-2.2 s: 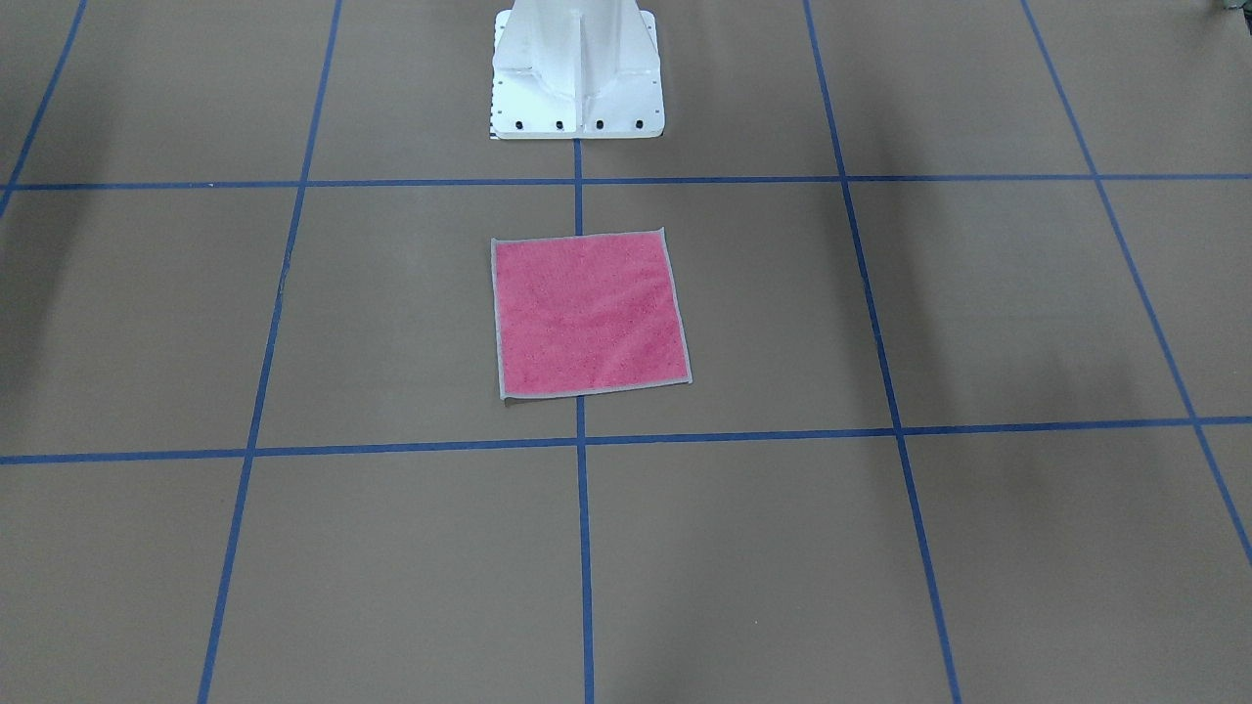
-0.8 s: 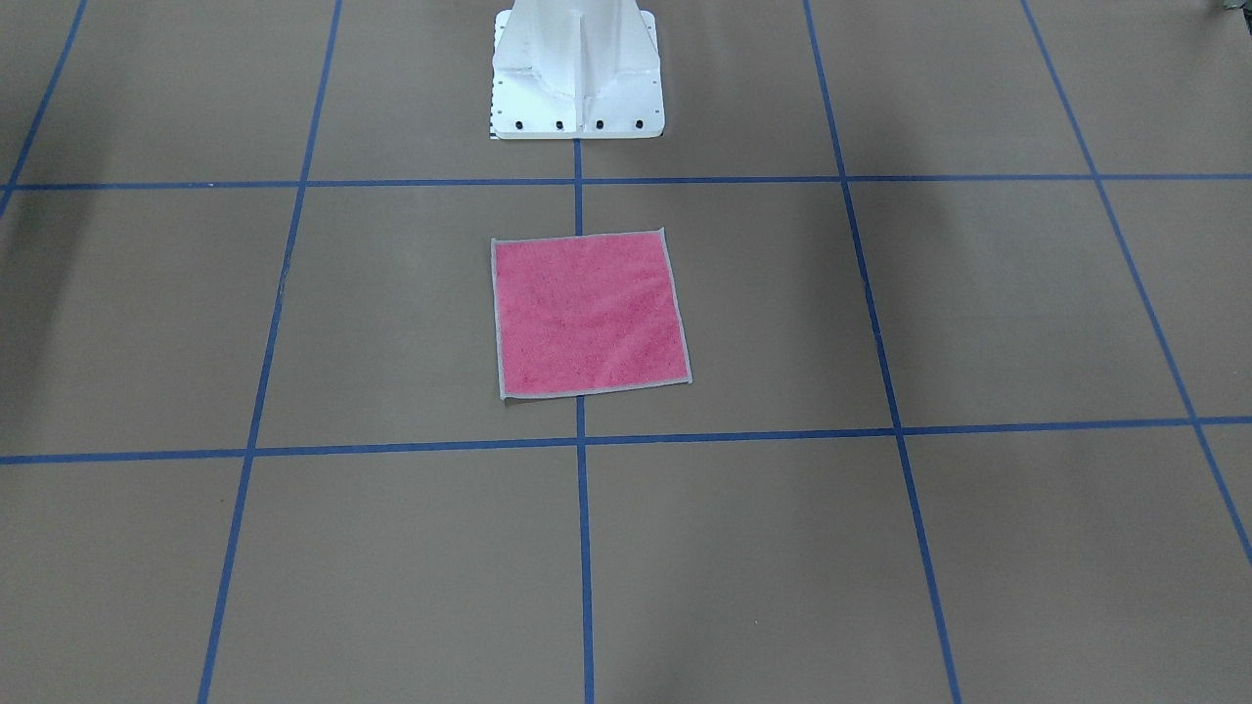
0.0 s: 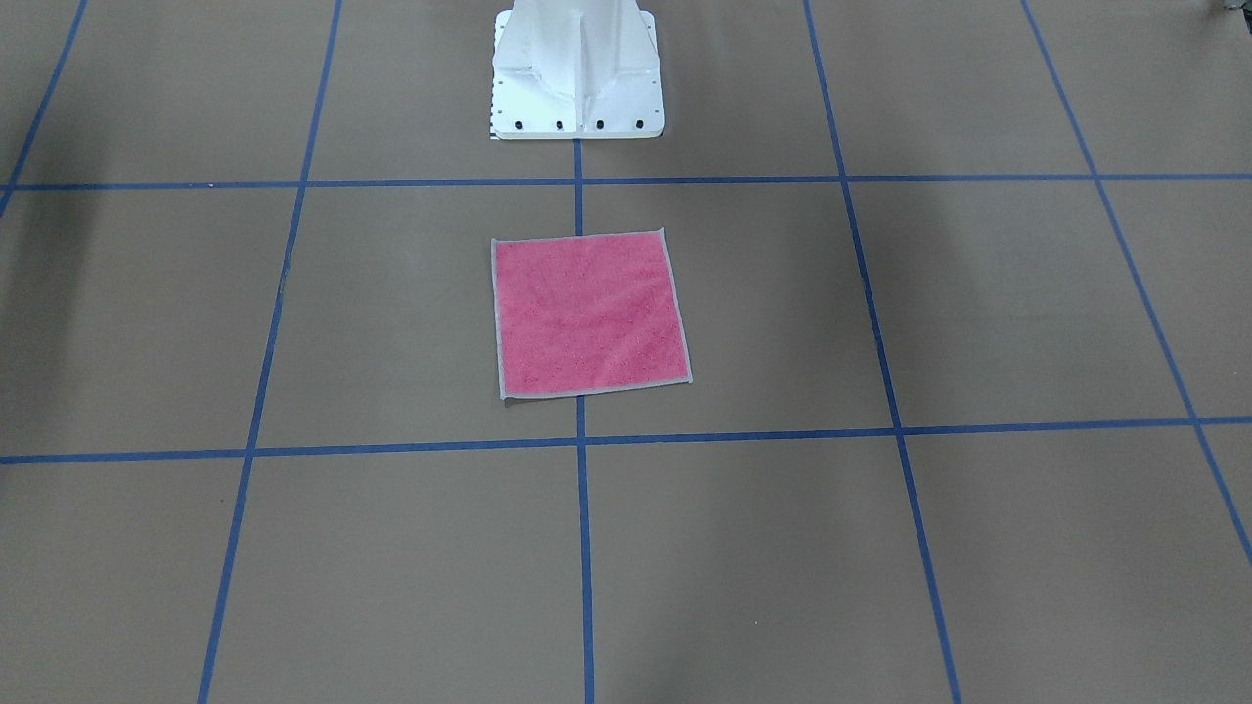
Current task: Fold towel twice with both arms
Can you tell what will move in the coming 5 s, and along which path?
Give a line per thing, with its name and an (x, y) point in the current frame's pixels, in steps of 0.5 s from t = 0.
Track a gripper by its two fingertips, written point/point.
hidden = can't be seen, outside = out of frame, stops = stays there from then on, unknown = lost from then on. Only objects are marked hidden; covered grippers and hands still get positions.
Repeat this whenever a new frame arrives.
robot's left gripper: outside (1184, 299)/(1103, 269) (1028, 295)/(960, 273) (915, 290)/(853, 281) (828, 281)/(769, 277) (777, 271)/(723, 273) stops
robot's right gripper: outside outside (149, 268)/(68, 276) (346, 264)/(281, 256) (464, 253)/(417, 236) (515, 254)/(480, 233) (516, 261)/(488, 241) (513, 257)/(488, 239) (506, 256)/(483, 239) (505, 258)/(486, 245) (503, 254)/(497, 250)

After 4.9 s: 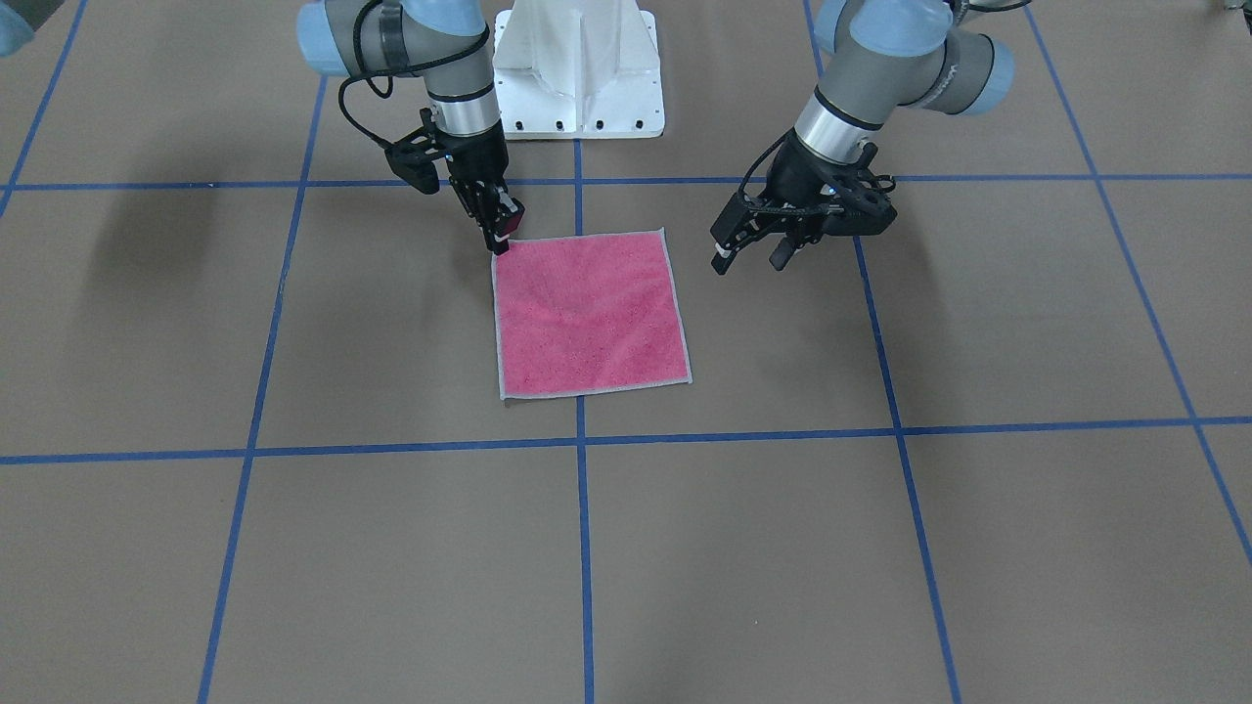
robot's left gripper: (772, 269)/(718, 273) (766, 265)/(712, 269) (731, 246)/(682, 253) (691, 231)/(649, 238) (676, 243)/(642, 249) (671, 236)/(637, 242) (668, 231)/(633, 237) (665, 234)/(634, 240) (664, 234)/(633, 239) stops

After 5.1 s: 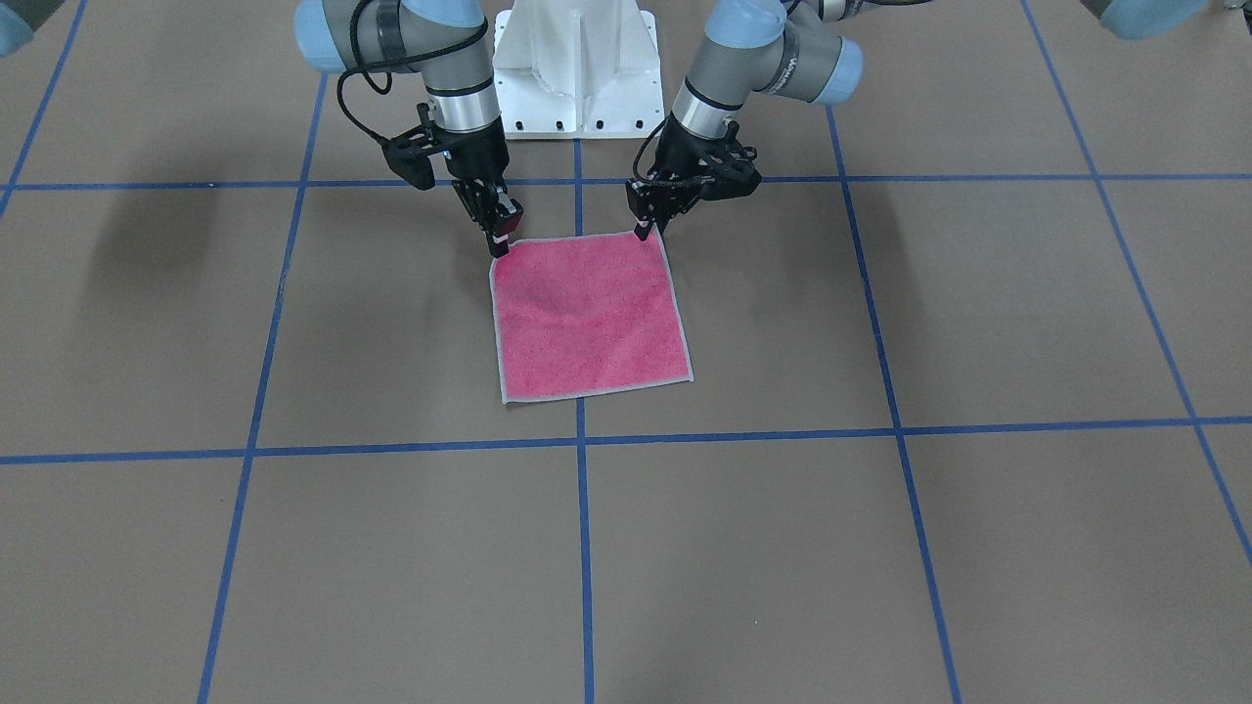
pink and grey towel: (589, 315) (589, 315) (589, 306) (590, 295) (591, 286) (591, 279) (591, 294) (591, 304) (591, 310) stops
robot's left gripper: (653, 237)/(639, 240) (652, 237)/(642, 239) (651, 237)/(644, 238) (645, 232)/(644, 232) (642, 202)/(642, 202) (647, 206)/(646, 206) (657, 237)/(657, 237) (661, 257)/(661, 257) (668, 278)/(668, 278) (668, 296)/(668, 297) (672, 303)/(672, 303)
robot's right gripper: (501, 256)/(500, 256) (501, 256)/(500, 256) (501, 256)/(500, 256) (502, 250)/(501, 250) (516, 206)/(515, 206) (512, 210)/(512, 210) (497, 260)/(496, 260) (499, 274)/(498, 274) (498, 283)/(497, 283) (501, 290)/(501, 290) (498, 303)/(497, 302)

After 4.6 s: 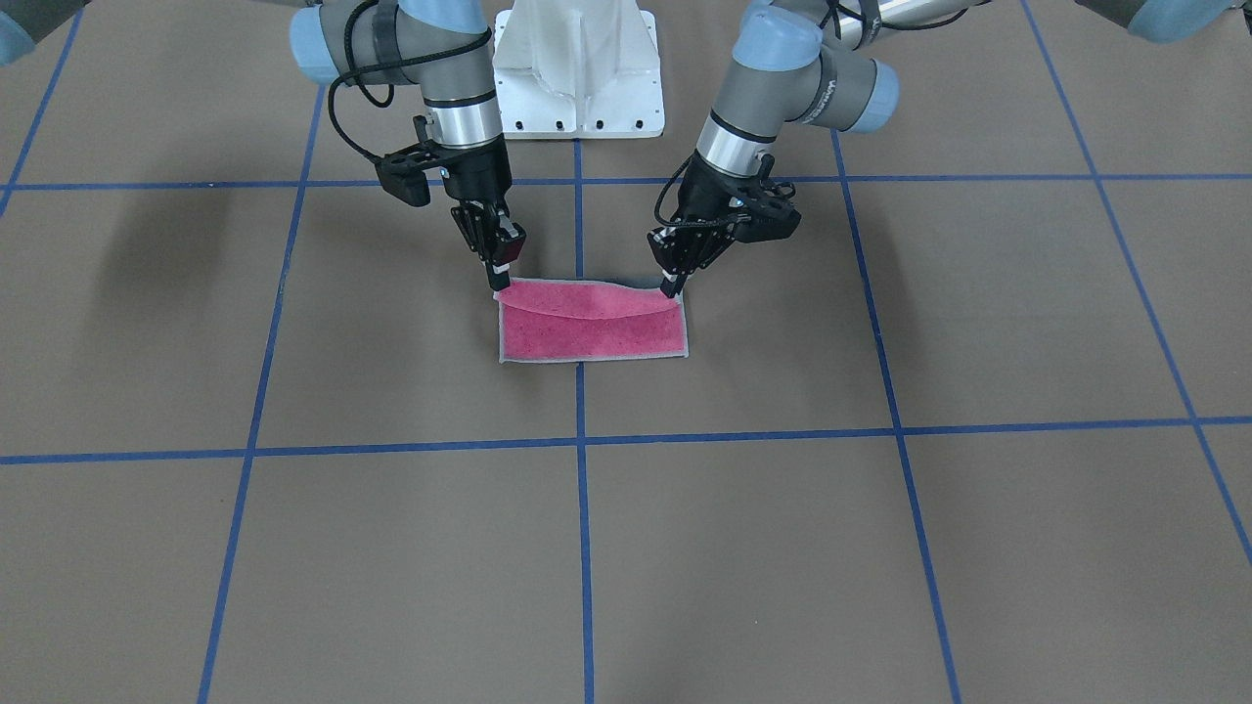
robot's left gripper: (669, 298)/(669, 298) (674, 305)/(673, 305) (678, 313)/(677, 313) (700, 316)/(669, 321) (711, 308)/(658, 315) (706, 297)/(654, 305) (686, 291)/(653, 300) stops
robot's right gripper: (500, 291)/(500, 291) (500, 305)/(499, 305) (501, 310)/(500, 310) (507, 326)/(484, 312) (520, 326)/(471, 305) (492, 342)/(433, 322) (442, 357)/(374, 344) stops

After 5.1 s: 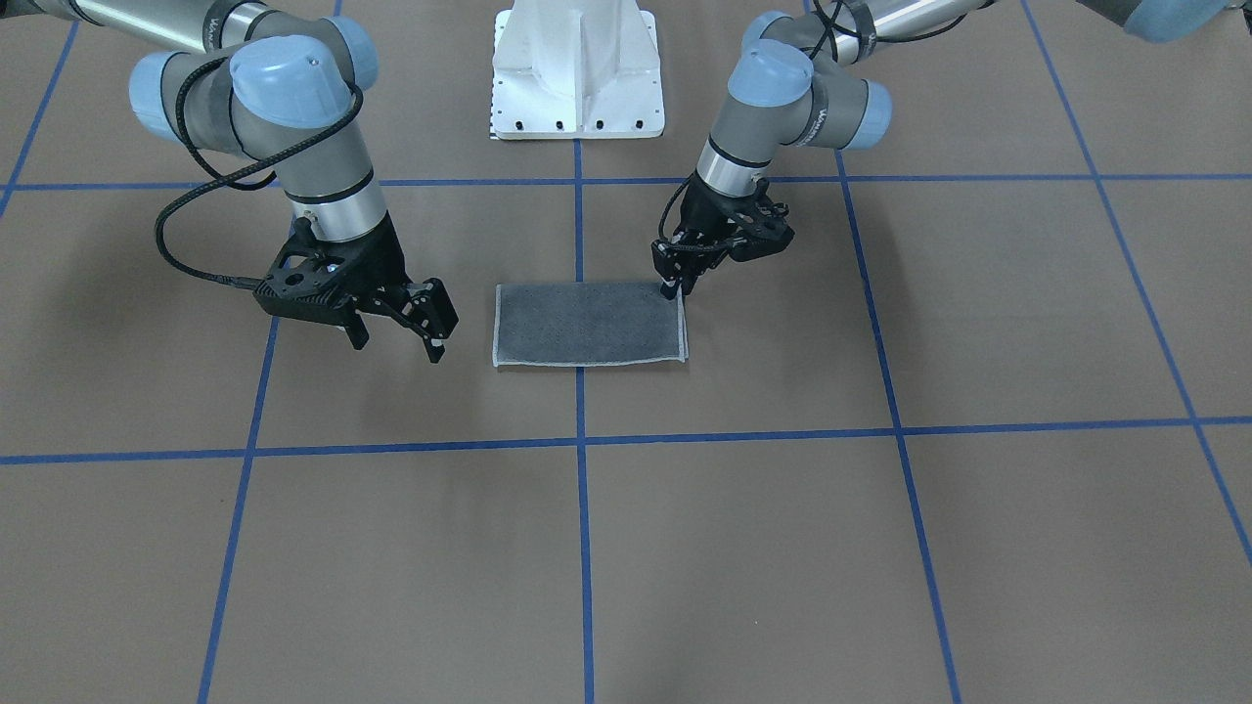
pink and grey towel: (591, 323) (594, 322) (597, 321) (604, 321) (623, 321) (643, 321) (634, 319) (621, 317) (608, 315) stops
robot's left gripper: (684, 293)/(664, 298) (679, 294)/(668, 297) (679, 293)/(679, 293) (713, 288)/(713, 288) (743, 302)/(743, 302) (713, 297)/(712, 297) (646, 277)/(645, 277) (586, 288)/(586, 288) (570, 289)/(570, 289) (562, 278)/(562, 278) (578, 275)/(542, 272)
robot's right gripper: (436, 359)/(366, 347) (437, 359)/(367, 347) (434, 359)/(364, 347) (406, 367)/(334, 356) (305, 383)/(225, 380) (263, 387)/(179, 386) stops

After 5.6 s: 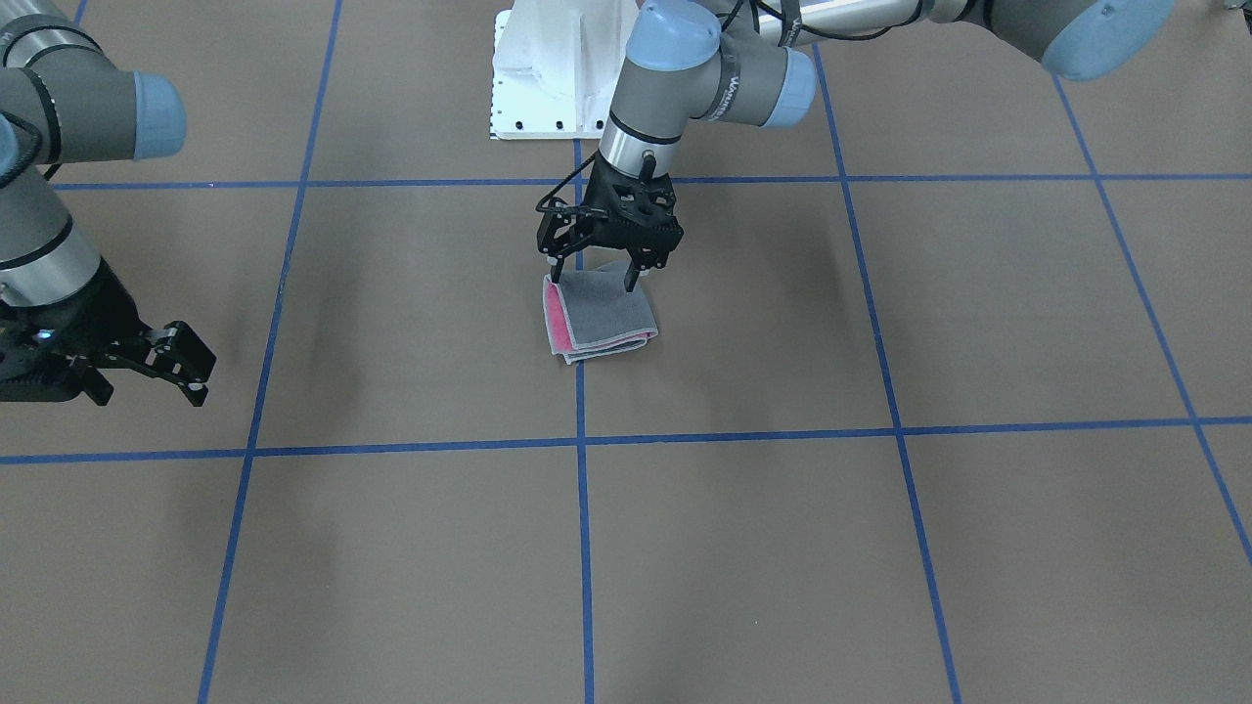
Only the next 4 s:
robot's left gripper: (619, 288)/(552, 280) (776, 289)/(703, 279) (1023, 282)/(940, 265) outside/(1182, 248) outside outside outside outside outside
robot's right gripper: (207, 399)/(119, 398) (2, 379)/outside outside outside outside outside stops

